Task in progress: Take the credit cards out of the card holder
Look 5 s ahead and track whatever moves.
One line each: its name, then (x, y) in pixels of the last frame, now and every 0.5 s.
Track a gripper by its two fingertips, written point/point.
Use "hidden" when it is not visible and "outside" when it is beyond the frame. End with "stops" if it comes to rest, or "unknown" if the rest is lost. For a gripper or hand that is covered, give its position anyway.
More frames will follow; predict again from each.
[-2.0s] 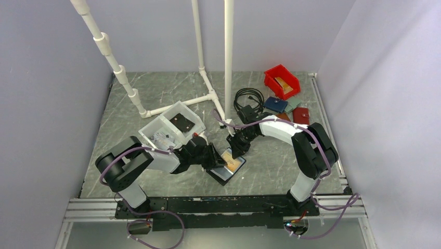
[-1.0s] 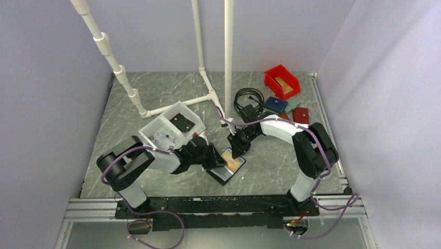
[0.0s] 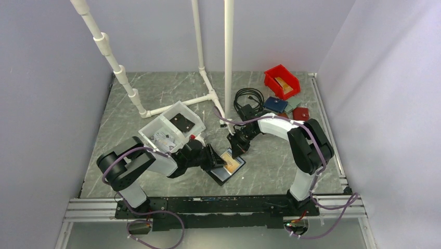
dark card holder: (226, 166) (224, 168) (224, 168) (224, 168) (221, 167) (217, 165) stops
gold credit card: (230, 162) (227, 164) (225, 164) (226, 164) (224, 165) (220, 165) (216, 166) (220, 171) (218, 171) stops
robot's left gripper: (223, 165)/(226, 163) (220, 164)/(222, 162) (221, 164)/(222, 163) (221, 163)/(221, 162) (219, 162)/(219, 162) (213, 160)/(214, 160) (212, 162)/(213, 163) (216, 166)/(216, 166) stops
robot's right gripper: (232, 158)/(232, 158) (231, 161)/(231, 161) (230, 162)/(230, 162) (228, 162)/(228, 162) (230, 159)/(231, 158) (230, 159)/(234, 152) (232, 162)/(231, 152) (231, 170)/(228, 159) (231, 170)/(229, 165) (231, 174)/(228, 166) (229, 172)/(229, 169)

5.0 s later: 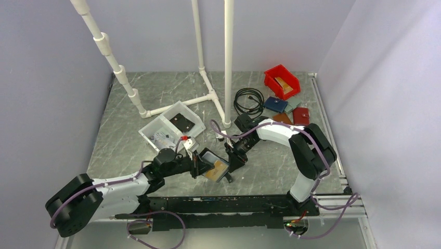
dark card holder: (214, 165) (210, 162) (210, 163) (212, 164) (216, 162) (219, 160) stops
gold credit card: (215, 171) (211, 168) (209, 166) (207, 164) (202, 162) (199, 157) (206, 154) (214, 156) (223, 157) (226, 156) (237, 145)
gold credit card: hidden hidden (214, 167) (214, 167) (217, 165) (220, 163) stops
robot's left gripper: (214, 166)/(214, 166) (209, 162)/(209, 162) (207, 161)/(207, 161) (206, 160)/(206, 160) (199, 157)/(199, 157) (193, 150)/(193, 150) (202, 150)/(202, 150) (214, 152)/(214, 152) (222, 152)/(222, 152) (224, 149)/(225, 150) (207, 120)/(216, 127)
robot's right gripper: (229, 171)/(229, 169) (227, 167)/(227, 167) (228, 169)/(228, 169) (230, 169)/(230, 169) (233, 167)/(233, 167) (236, 166)/(236, 165) (241, 160)/(243, 153) (238, 156)/(237, 146) (234, 159)/(232, 153) (232, 158)/(232, 158) (243, 149)/(243, 149)

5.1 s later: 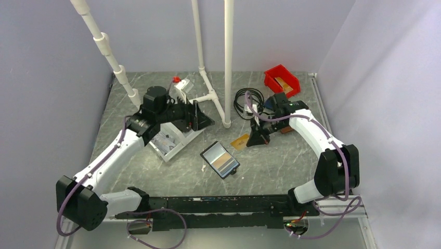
gold credit card: (240, 142) (256, 132) (271, 123) (276, 111) (284, 87) (289, 72) (285, 72) (283, 79) (283, 85) stops
robot's left gripper: (204, 114)/(214, 122) (188, 121)/(201, 123) (181, 117)/(195, 120) (169, 113)/(187, 116) (167, 113)/(185, 116) (167, 113)/(185, 116) (165, 113)/(183, 115) (164, 113)/(182, 115) (170, 114)/(186, 117) (179, 116)/(192, 120) (188, 131)/(198, 131)
robot's right gripper: (246, 145)/(246, 145) (262, 136)/(262, 136) (274, 129)/(274, 129) (279, 116)/(279, 116) (287, 92)/(287, 92) (288, 77)/(288, 77) (284, 75)/(284, 75) (280, 77)/(285, 80) (284, 83)/(292, 87) (273, 102)/(283, 97) (263, 129)/(271, 118)

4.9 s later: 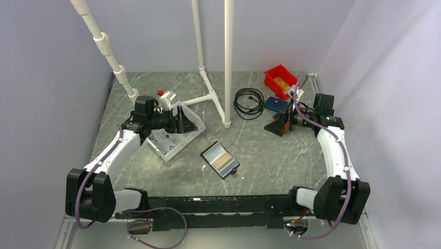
robot's left gripper: (187, 128)/(197, 128) (199, 143)/(211, 146) (203, 147)/(213, 149) (208, 151)/(212, 152) (209, 158)/(209, 158) (210, 169)/(210, 169) (204, 161)/(215, 162) (215, 165)/(224, 167) (217, 166)/(226, 167) stops
robot's right gripper: (265, 127)/(273, 117) (254, 139)/(259, 122) (252, 145)/(256, 128) (248, 149)/(250, 133) (245, 152)/(247, 136) (236, 158)/(236, 151) (233, 161)/(233, 160) (231, 163)/(231, 162) (231, 165)/(231, 165) stops

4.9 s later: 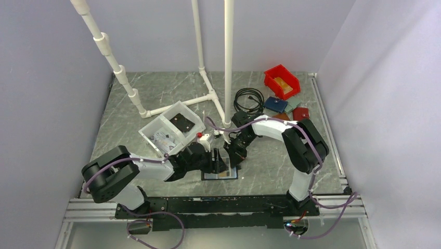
robot's left gripper: (219, 167)/(228, 168) (219, 167)/(228, 168) (219, 166)/(230, 167) (220, 166)/(231, 167) (220, 166)/(230, 167) (222, 165)/(232, 167) (221, 166)/(229, 166) (216, 167)/(223, 167) (215, 166)/(215, 166) (214, 163)/(214, 163) (215, 162)/(215, 162)
robot's right gripper: (231, 167)/(231, 167) (229, 168)/(229, 168) (229, 167)/(229, 167) (228, 167)/(228, 167) (228, 165)/(228, 165) (222, 159)/(222, 159) (223, 158)/(223, 158) (224, 157)/(224, 157) (225, 160)/(225, 159) stops

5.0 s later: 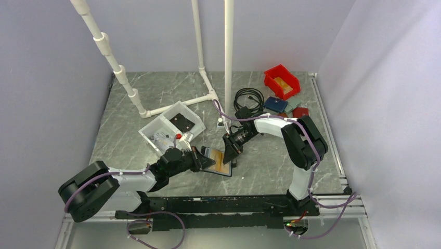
dark card holder: (216, 161) (216, 159) (217, 156) (218, 153) (214, 154) (210, 161) (206, 168) stops
gold credit card: (221, 162) (221, 160) (221, 157) (221, 155) (220, 156) (223, 157) (243, 140) (280, 107) (292, 80) (289, 72) (284, 83)
robot's left gripper: (215, 161)/(215, 161) (216, 160)/(216, 160) (218, 157)/(218, 157) (218, 157)/(218, 157) (214, 156)/(215, 156) (207, 161)/(207, 161) (202, 166)/(202, 166) stops
robot's right gripper: (223, 163)/(224, 161) (222, 162)/(223, 161) (222, 158)/(223, 157) (222, 156)/(222, 156) (223, 157)/(223, 157) (227, 158)/(227, 158) (245, 144)/(245, 144) (284, 111)/(284, 111) (294, 85)/(294, 85) (290, 76)/(290, 76) (283, 82)/(286, 82)

